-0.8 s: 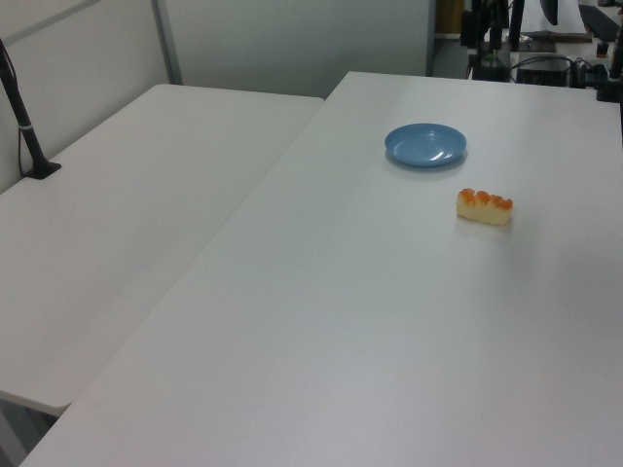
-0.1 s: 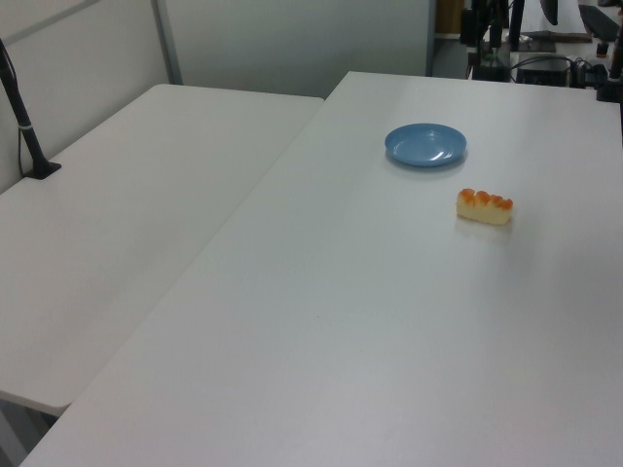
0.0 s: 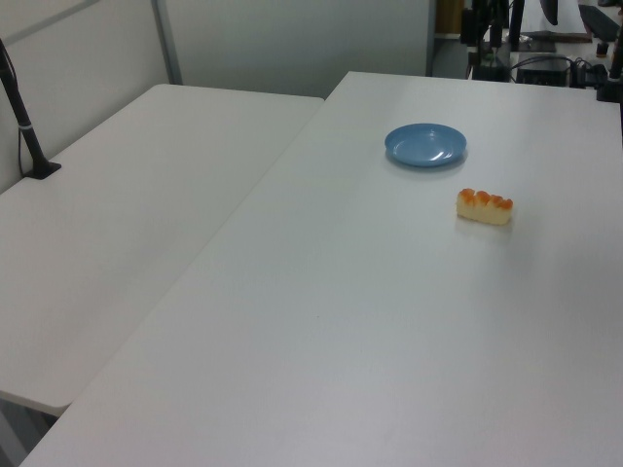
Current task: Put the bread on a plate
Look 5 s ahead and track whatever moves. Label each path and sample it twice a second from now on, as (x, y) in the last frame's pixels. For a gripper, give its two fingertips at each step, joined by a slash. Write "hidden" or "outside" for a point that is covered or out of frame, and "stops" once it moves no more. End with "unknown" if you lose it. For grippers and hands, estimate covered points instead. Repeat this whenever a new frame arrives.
toy bread loaf: (484, 207) (484, 207) (484, 207) (484, 207) (484, 207) (484, 207) (484, 207) (484, 207) (484, 206) (479, 151) (461, 109)
gripper: (495, 49)/(476, 66) (497, 48)/(477, 65) (496, 48)/(477, 65) (497, 50)/(478, 68) (498, 75)/(482, 92) (493, 129)/(481, 148) (493, 172)/(483, 194) (487, 192)/(478, 214) (484, 209)/(481, 219) (488, 165)/(484, 173) (459, 109)/(452, 115)

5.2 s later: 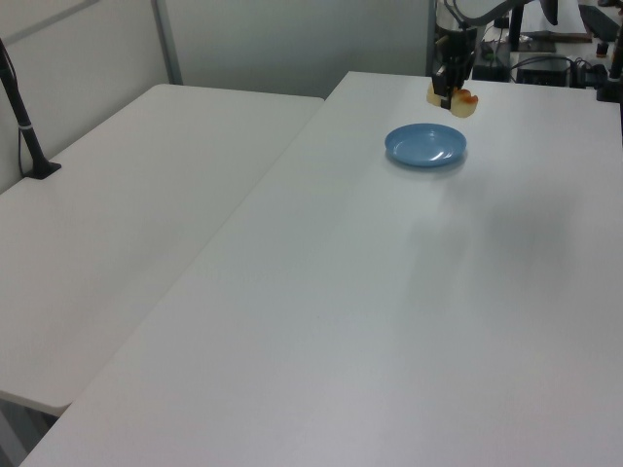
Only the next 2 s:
toy bread loaf: (452, 99) (439, 113) (428, 129) (422, 142) (422, 142)
gripper: (453, 104)/(445, 110) (442, 116)/(433, 122) (435, 131)/(422, 137) (440, 123)/(414, 135) (450, 87)/(426, 101)

